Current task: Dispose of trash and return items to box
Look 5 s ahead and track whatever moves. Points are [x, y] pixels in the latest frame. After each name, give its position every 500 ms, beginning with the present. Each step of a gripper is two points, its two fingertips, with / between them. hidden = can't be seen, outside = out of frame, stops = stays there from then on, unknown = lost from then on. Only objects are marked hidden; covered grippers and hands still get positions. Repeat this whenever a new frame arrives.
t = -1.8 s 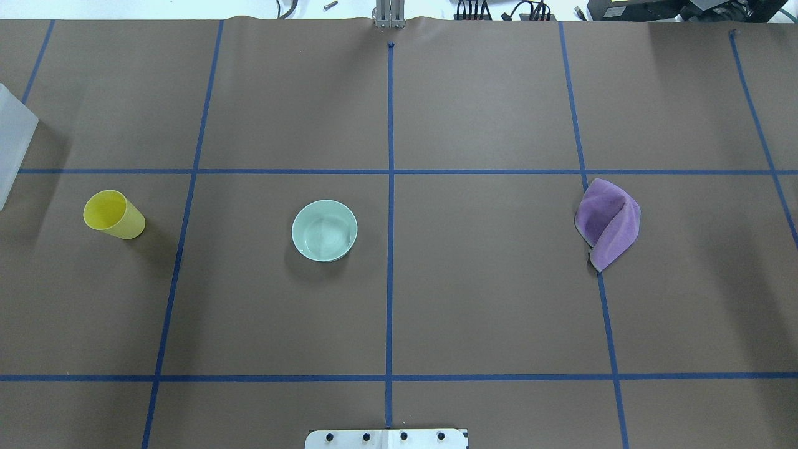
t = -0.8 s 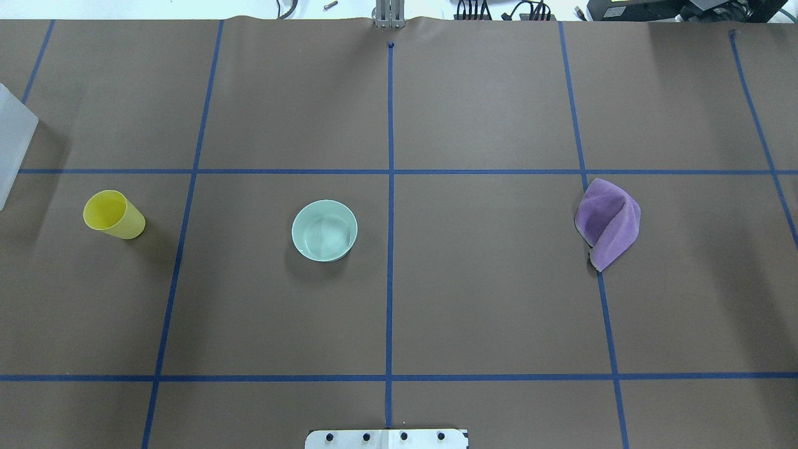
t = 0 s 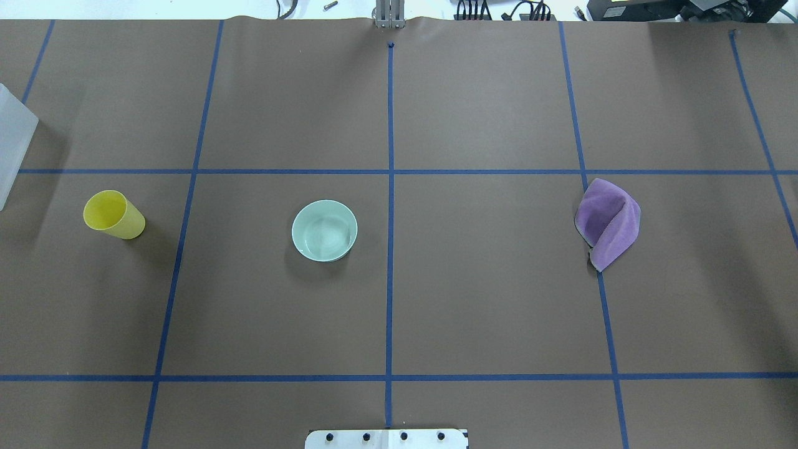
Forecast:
yellow cup: [113, 215] [113, 215] [114, 214] [116, 213] [118, 211] [113, 208] [51, 175] hidden hidden hidden hidden
left gripper: outside outside [56, 190]/[23, 191] [75, 196]/[51, 198] [94, 203]/[79, 204] [96, 203]/[88, 205] [33, 169]/[26, 172] outside outside outside outside

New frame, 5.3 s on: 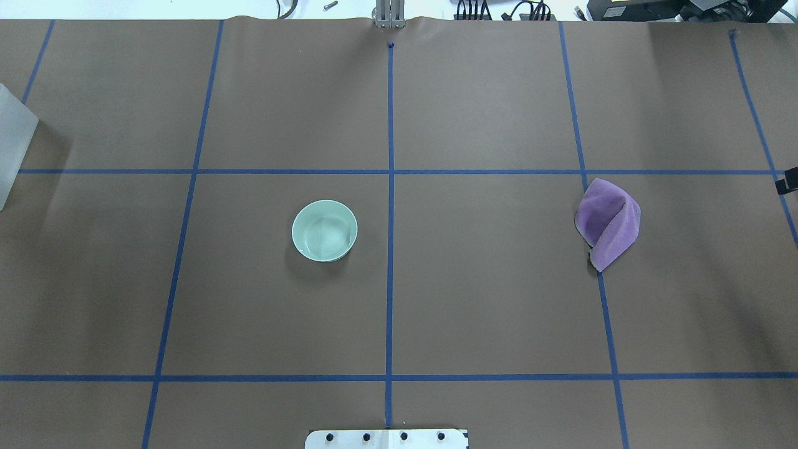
mint green bowl: [324, 231] [324, 231] [324, 231] [324, 231] [324, 231] [323, 228] [319, 217] [222, 176] [68, 117] hidden hidden
left gripper: outside outside [62, 127]/[14, 132] [189, 177]/[145, 184] [291, 220]/[262, 227] [318, 229]/[299, 236] [307, 215]/[296, 221] outside outside outside outside

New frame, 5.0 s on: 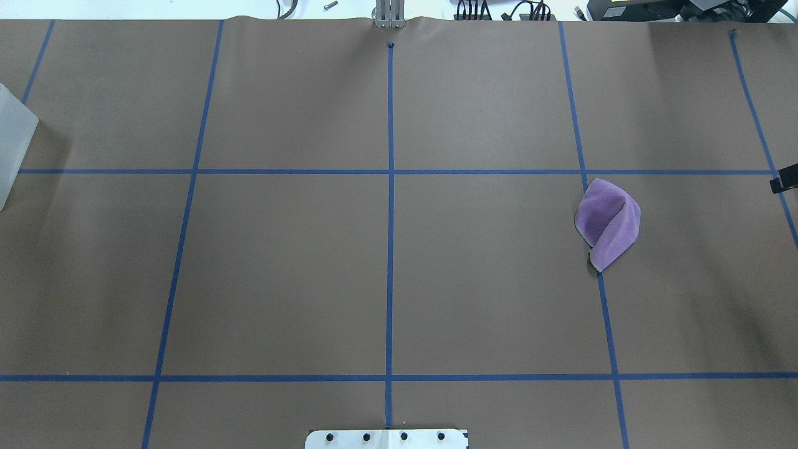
right gripper: [771, 186]/[797, 196] [770, 185]/[797, 195] [769, 184]/[797, 194] [768, 183]/[797, 193] [757, 178]/[797, 188] [701, 173]/[751, 183] [618, 170]/[673, 181] [596, 181]/[634, 197] [598, 191]/[619, 216] [600, 194]/[619, 217] [608, 200]/[619, 214]

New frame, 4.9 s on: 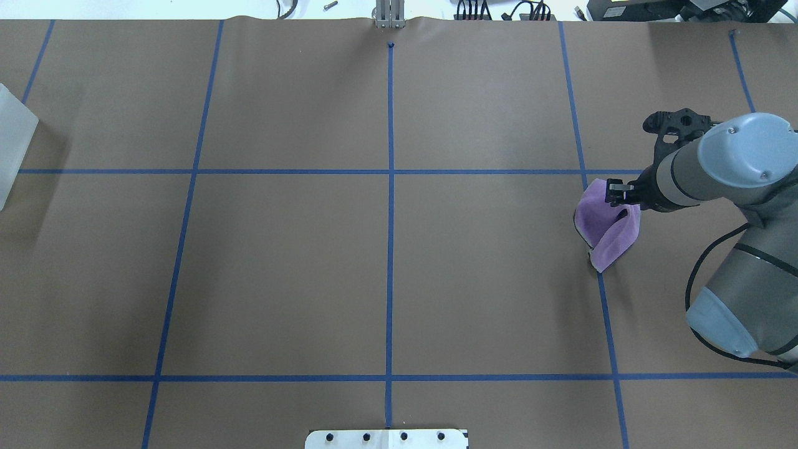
purple cloth: [607, 222] [607, 224] [604, 218] [657, 185] [776, 161] hidden hidden hidden hidden hidden hidden
right gripper: [608, 200]/[620, 216] [606, 201]/[617, 211] [617, 193]/[627, 203] [680, 157]/[688, 169] outside outside outside outside outside outside outside

